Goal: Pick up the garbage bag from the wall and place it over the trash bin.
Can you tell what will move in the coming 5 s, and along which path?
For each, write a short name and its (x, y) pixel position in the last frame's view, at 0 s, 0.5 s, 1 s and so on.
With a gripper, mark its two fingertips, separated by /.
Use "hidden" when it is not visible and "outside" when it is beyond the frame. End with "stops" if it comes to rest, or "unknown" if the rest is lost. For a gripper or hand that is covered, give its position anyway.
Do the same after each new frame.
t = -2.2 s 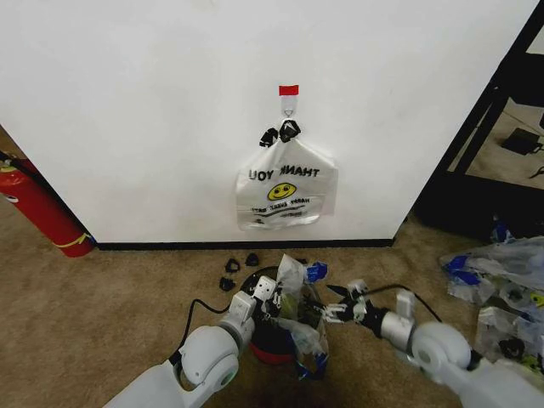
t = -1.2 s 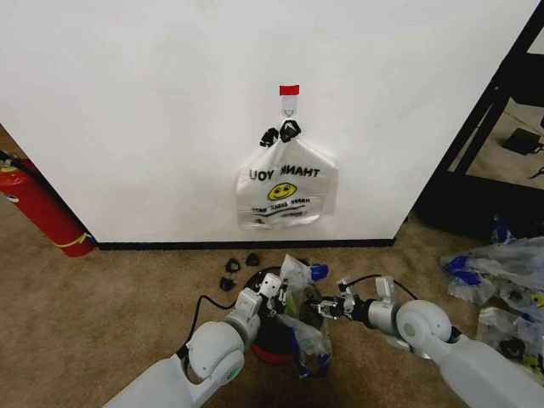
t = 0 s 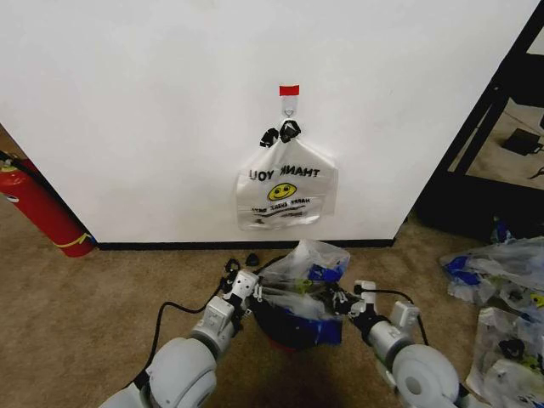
clear garbage bag with blue handles: (305, 289) (298, 287) (300, 286) (300, 287) (297, 290) (294, 293) (291, 294) (291, 299) (291, 299) (292, 295) (294, 291)
red trash bin with black rim: (294, 303) (307, 301) (307, 296) (305, 294) (304, 297) (304, 300) (300, 302) (301, 305) (301, 307) (301, 303) (302, 296)
robot's left gripper: (260, 270)/(261, 270) (242, 268)/(242, 268) (248, 268)/(251, 270) (248, 261)/(263, 278) (269, 258)/(290, 292) (290, 270)/(302, 297) (298, 274)/(301, 284) (294, 274)/(294, 274) (259, 248)/(259, 248) (243, 256)/(243, 256) (250, 256)/(255, 257)
robot's right gripper: (330, 282)/(329, 282) (339, 276)/(339, 276) (337, 270)/(337, 270) (338, 262)/(338, 262) (337, 265)/(337, 265) (330, 267)/(330, 267) (326, 265)/(325, 265) (326, 266)/(326, 266) (320, 267)/(320, 268) (324, 267)/(324, 267) (326, 261)/(326, 261)

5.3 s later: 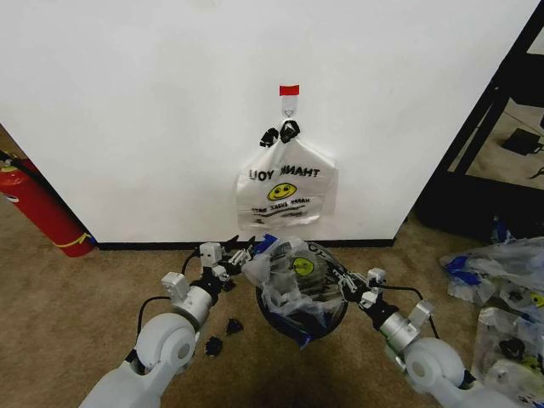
clear garbage bag with blue handles: (295, 288) (297, 278) (297, 270) (294, 264) (295, 264) (291, 260) (287, 254) (283, 250) stops
red trash bin with black rim: (302, 292) (303, 283) (302, 277) (300, 274) (301, 271) (296, 266) (291, 260) (286, 255) stops
robot's left gripper: (244, 243)/(255, 244) (191, 250)/(223, 246) (242, 315)/(278, 312) (263, 318)/(299, 314) (240, 293)/(275, 300) (252, 293)/(285, 298) (259, 298)/(282, 301) (270, 299)/(275, 300) (276, 303)/(277, 303) (256, 306)/(256, 306) (238, 288)/(238, 288)
robot's right gripper: (328, 260)/(328, 260) (336, 263)/(336, 263) (334, 255)/(334, 255) (336, 250)/(336, 251) (337, 249)/(337, 249) (326, 245)/(325, 245) (323, 240)/(323, 240) (322, 239)/(321, 239) (324, 235)/(324, 235) (323, 235)/(323, 235) (317, 251)/(317, 251)

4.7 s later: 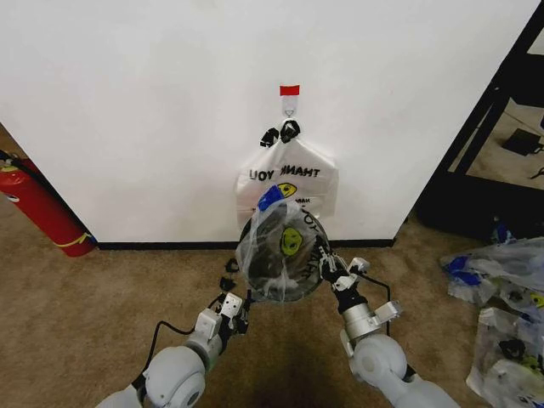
clear garbage bag with blue handles: (281, 247) (282, 253) (283, 261) (283, 280) (280, 291) (279, 293) (277, 296) (269, 303) (269, 297) (269, 288) (267, 278)
red trash bin with black rim: (284, 255) (284, 257) (285, 263) (286, 283) (282, 292) (281, 294) (280, 298) (271, 308) (270, 301) (271, 292) (268, 283)
robot's left gripper: (248, 299)/(248, 299) (239, 290)/(239, 290) (235, 288)/(246, 298) (198, 232)/(221, 252) (243, 250)/(269, 254) (250, 250)/(266, 251) (252, 247)/(254, 247) (235, 243)/(235, 243) (229, 239)/(234, 239) (224, 229)/(247, 230) (269, 279)/(278, 284)
robot's right gripper: (320, 238)/(320, 238) (315, 251)/(315, 251) (320, 245)/(320, 245) (317, 256)/(317, 256) (310, 261)/(310, 261) (309, 263)/(308, 263) (308, 264)/(308, 264) (301, 271)/(301, 271) (300, 271)/(300, 271) (313, 265)/(313, 265) (303, 256)/(303, 256)

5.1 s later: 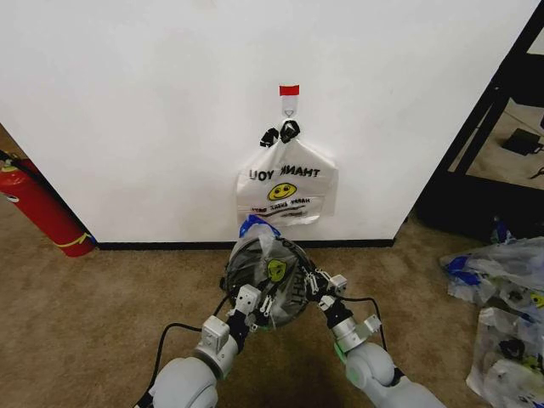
clear garbage bag with blue handles: (267, 276) (256, 283) (247, 293) (244, 294) (241, 293) (240, 292) (240, 292) (238, 293) (240, 295) (252, 297) (261, 303)
red trash bin with black rim: (268, 281) (258, 289) (249, 299) (246, 299) (244, 298) (243, 297) (241, 297) (239, 298) (242, 300) (253, 302) (261, 307)
robot's left gripper: (270, 280)/(276, 283) (255, 284)/(255, 284) (244, 277)/(244, 277) (237, 273)/(237, 273) (251, 283)/(251, 283) (246, 271)/(247, 271) (241, 288)/(241, 288) (242, 268)/(242, 269) (245, 285)/(245, 285) (244, 274)/(248, 275) (213, 224)/(238, 231)
robot's right gripper: (301, 257)/(301, 257) (291, 261)/(291, 261) (283, 267)/(283, 267) (278, 274)/(278, 274) (278, 271)/(278, 271) (273, 272)/(273, 273) (278, 266)/(277, 266) (273, 275)/(272, 275) (274, 270)/(273, 270) (286, 256)/(286, 256) (291, 272)/(290, 272)

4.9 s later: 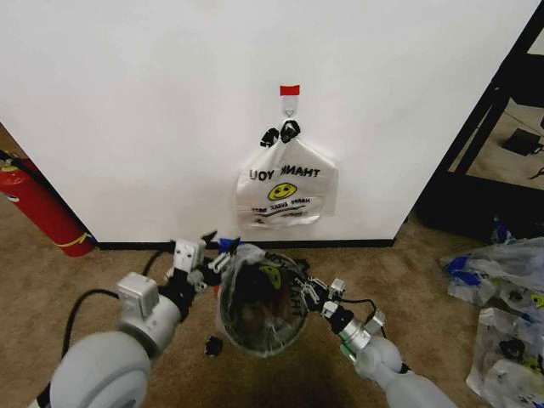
clear garbage bag with blue handles: (262, 298) (259, 322) (257, 342) (260, 342) (265, 334) (268, 330) (272, 291) (279, 261) (286, 286) stops
red trash bin with black rim: (262, 303) (258, 324) (255, 343) (259, 343) (263, 334) (267, 330) (272, 292) (279, 261) (286, 292) stops
robot's left gripper: (216, 231)/(238, 237) (213, 237)/(248, 247) (196, 250)/(227, 260) (191, 237)/(222, 242) (209, 244)/(241, 253) (207, 237)/(238, 242) (205, 201)/(241, 209) (222, 219)/(257, 241) (218, 223)/(255, 241) stops
robot's right gripper: (291, 269)/(291, 269) (287, 285)/(287, 285) (283, 298)/(283, 298) (288, 292)/(288, 293) (291, 287)/(290, 288) (293, 291)/(293, 291) (307, 256)/(307, 256) (312, 251)/(311, 251) (319, 273)/(319, 273) (319, 272)/(314, 269) (330, 272)/(311, 264)

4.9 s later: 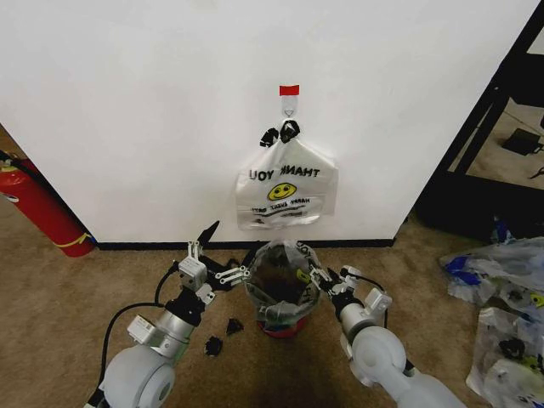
robot's left gripper: (219, 224)/(255, 242) (221, 230)/(258, 247) (244, 271)/(276, 292) (270, 281)/(299, 303) (273, 285)/(300, 306) (271, 284)/(297, 305) (264, 286)/(291, 305) (261, 273)/(292, 292) (205, 225)/(244, 228) (148, 214)/(193, 212) (147, 220)/(193, 220)
robot's right gripper: (327, 268)/(311, 261) (335, 284)/(310, 275) (329, 276)/(306, 268) (331, 280)/(309, 271) (331, 279)/(309, 271) (331, 270)/(310, 261) (336, 272)/(314, 264) (324, 262)/(303, 266) (362, 214)/(327, 231) (425, 222)/(381, 229) (434, 227)/(388, 232)

